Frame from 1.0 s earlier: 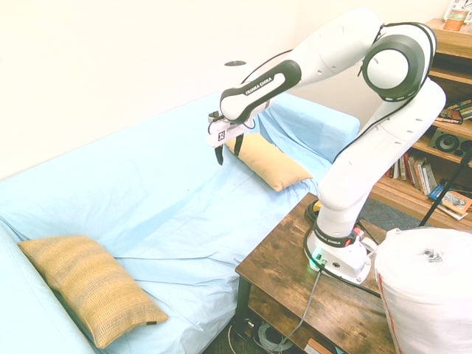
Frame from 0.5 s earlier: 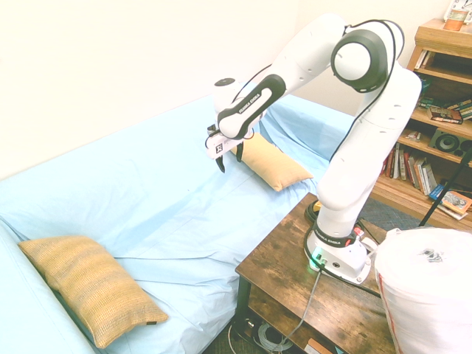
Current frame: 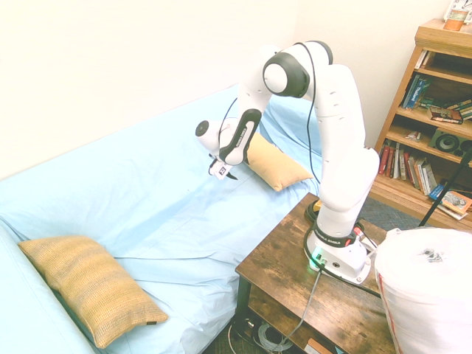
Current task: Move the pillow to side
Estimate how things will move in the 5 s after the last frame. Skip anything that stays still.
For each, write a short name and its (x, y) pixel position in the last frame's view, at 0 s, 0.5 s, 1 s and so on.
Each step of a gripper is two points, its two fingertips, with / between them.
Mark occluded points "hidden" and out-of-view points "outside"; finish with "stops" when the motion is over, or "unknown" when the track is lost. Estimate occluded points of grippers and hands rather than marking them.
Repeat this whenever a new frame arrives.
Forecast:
plain yellow pillow: (268, 160) (268, 160) (269, 160) (271, 160) (273, 160) (274, 159) (276, 156) (279, 150) (281, 146) (286, 145) (289, 142)
robot gripper: (237, 179)/(246, 162) (248, 178)/(255, 161) (259, 176)/(264, 160) (266, 174)/(269, 161) (269, 172)/(271, 162) (271, 170)/(273, 161) (274, 164)/(277, 156) (280, 152)/(283, 147) (285, 145)/(289, 141) (291, 144)/(296, 141) (296, 141)/(301, 137)

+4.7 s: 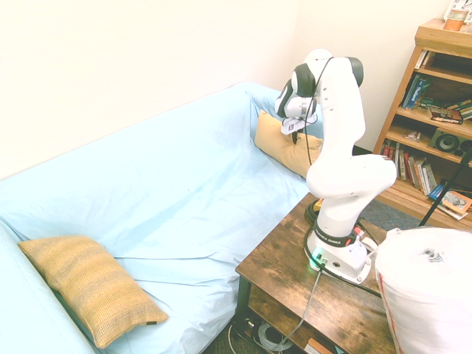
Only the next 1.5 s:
robot gripper: (295, 145)/(299, 141) (297, 138)/(303, 135) (301, 135)/(308, 131) (304, 133)/(314, 128)

